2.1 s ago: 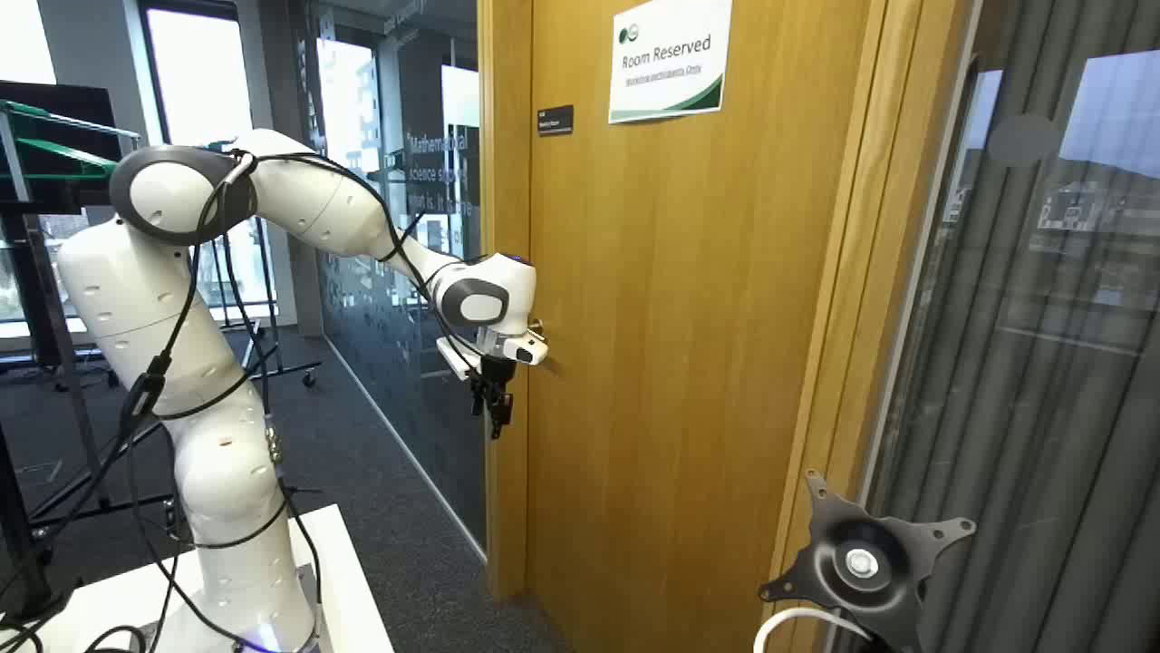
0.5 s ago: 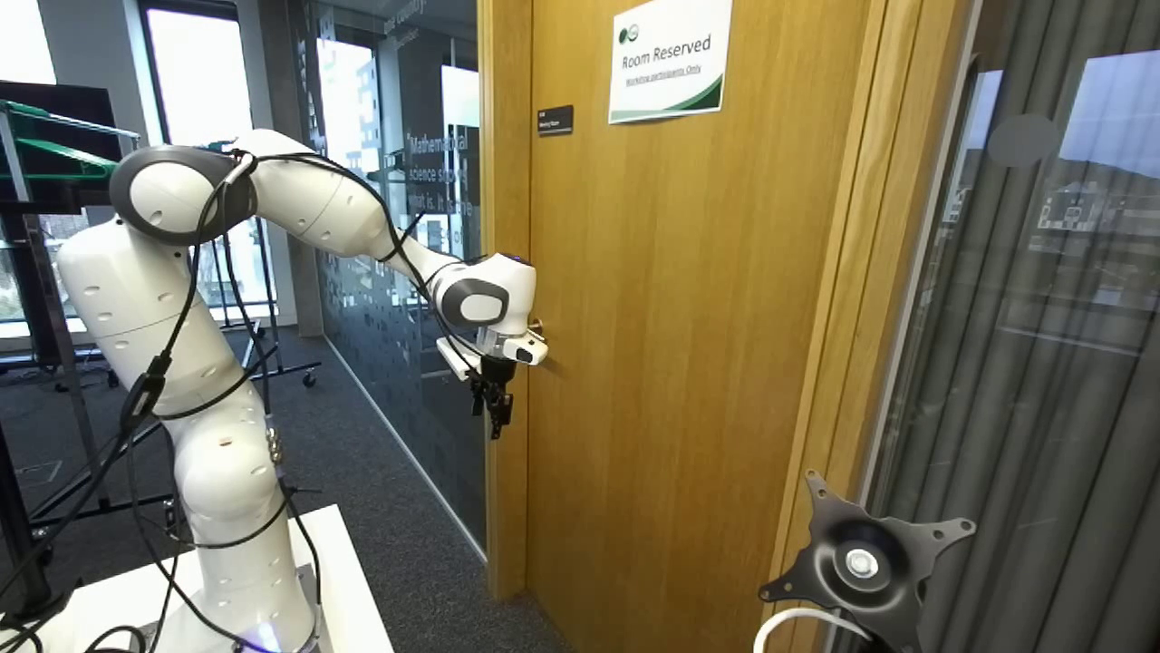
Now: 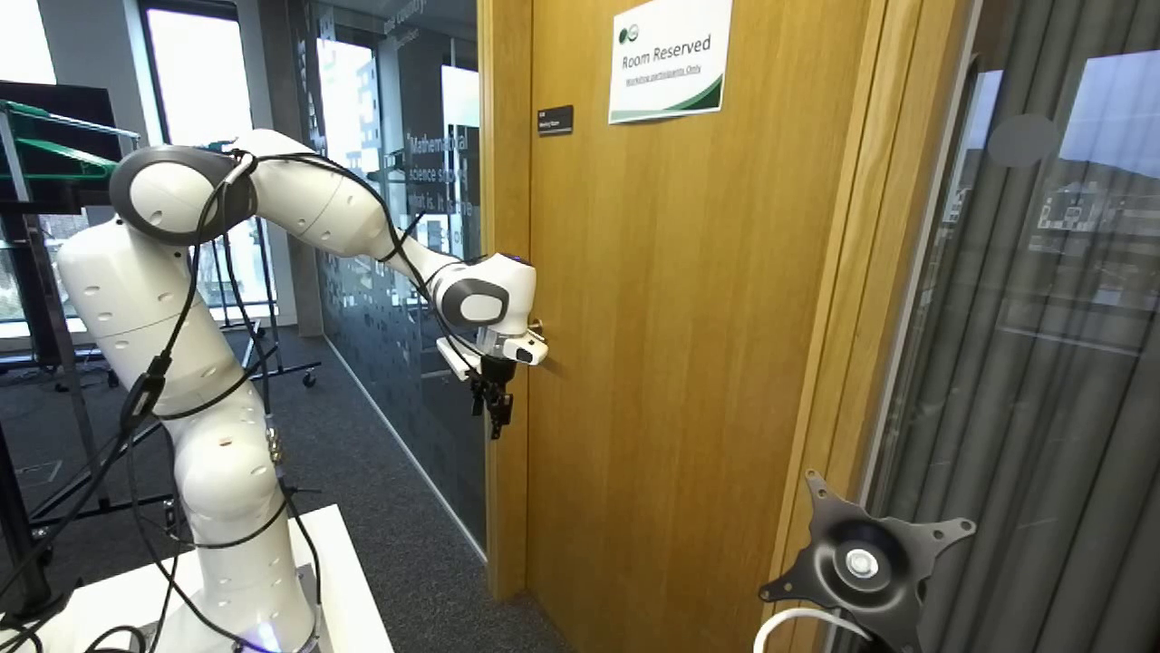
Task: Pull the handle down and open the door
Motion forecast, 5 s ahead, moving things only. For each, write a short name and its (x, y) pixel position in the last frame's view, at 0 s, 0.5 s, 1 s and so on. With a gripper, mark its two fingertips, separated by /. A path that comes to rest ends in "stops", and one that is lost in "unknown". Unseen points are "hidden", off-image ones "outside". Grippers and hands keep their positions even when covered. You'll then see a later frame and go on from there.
gripper: (494, 438)/(478, 416) (494, 438)/(478, 416) (494, 438)/(478, 416) (524, 431)/(513, 410) (555, 400)/(556, 377) (561, 385)/(567, 361) (549, 379)/(563, 352) (534, 350)/(558, 325) (514, 340)/(535, 315) (521, 356)/(534, 329) (527, 343)/(542, 317)

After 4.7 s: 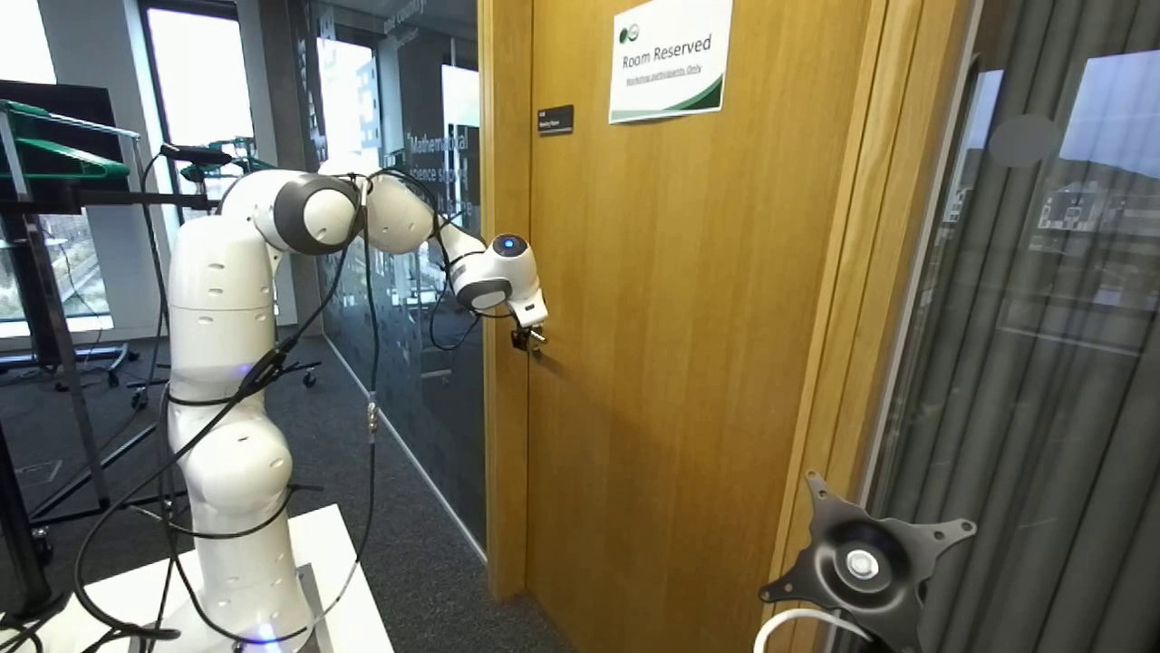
gripper: (527, 348)/(540, 322) (527, 343)/(544, 318) (530, 348)/(550, 326) (531, 362)/(549, 340) (531, 361)/(547, 339) (531, 361)/(546, 339) (531, 360)/(546, 338) (539, 345)/(550, 320) (547, 328)/(554, 301) stops

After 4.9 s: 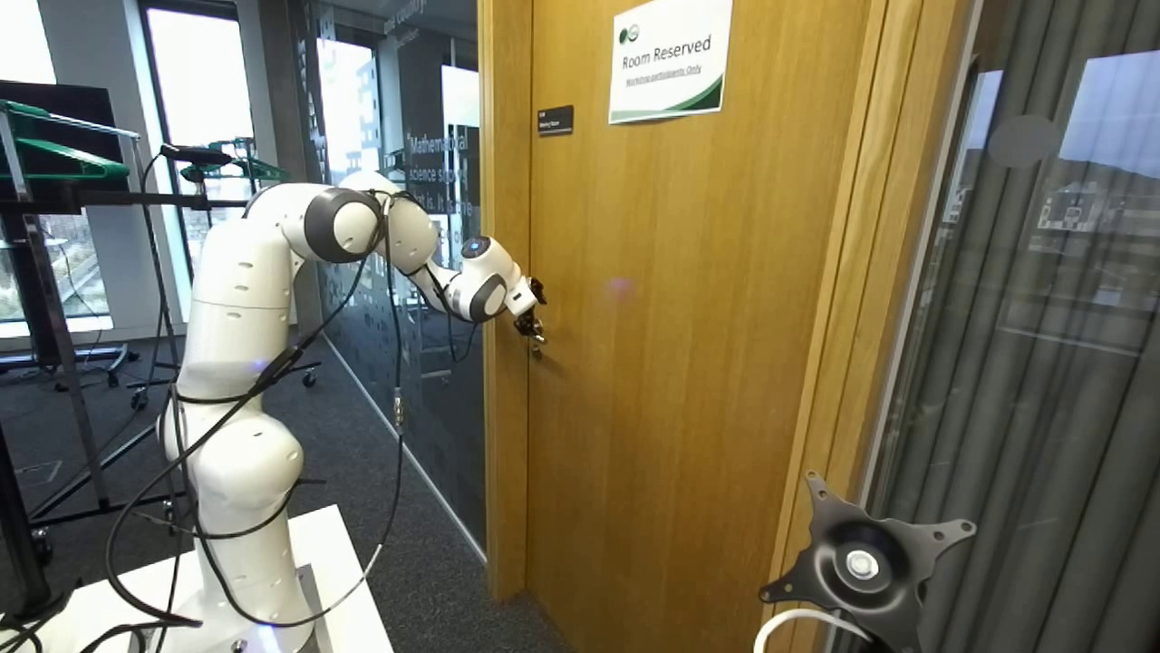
gripper: (538, 331)/(545, 303) (564, 329)/(570, 299) (547, 340)/(556, 311) (535, 339)/(545, 311) (544, 354)/(555, 326) (538, 364)/(551, 337) (538, 358)/(548, 336) stops

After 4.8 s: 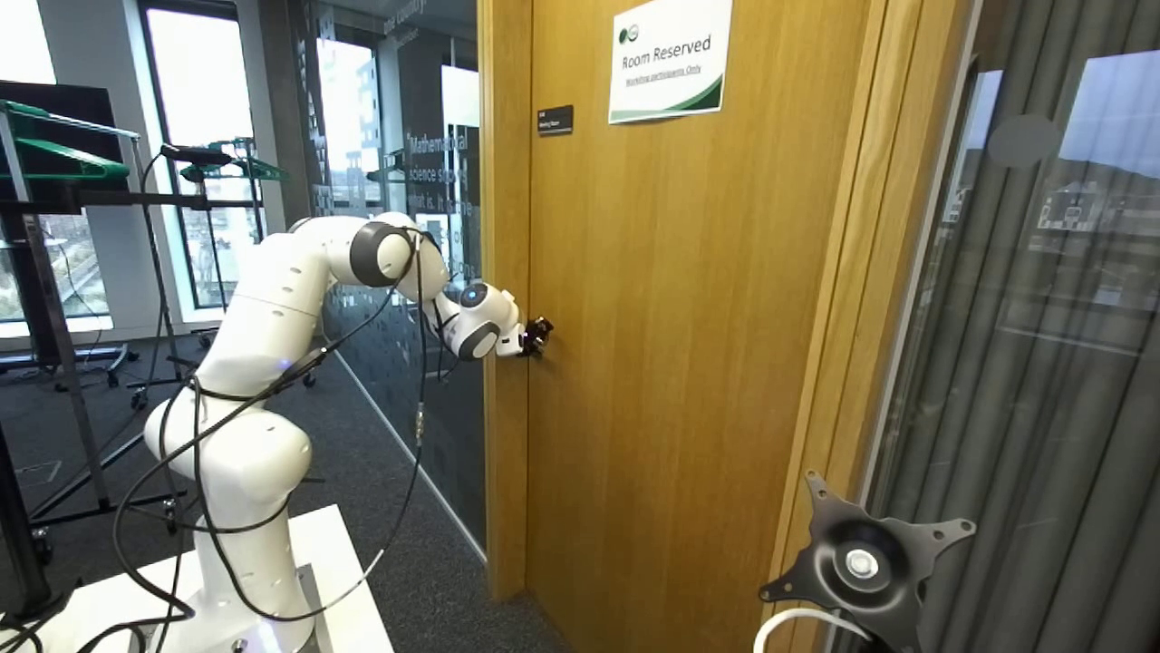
gripper: (543, 350)/(548, 344) (544, 353)/(548, 347) (546, 350)/(549, 343) (546, 345)/(549, 338) (537, 346)/(542, 332) (539, 356)/(547, 331) (551, 350)/(558, 321) (541, 344)/(549, 315) (537, 345)/(546, 317) (536, 349)/(546, 320) (537, 348)/(544, 327)

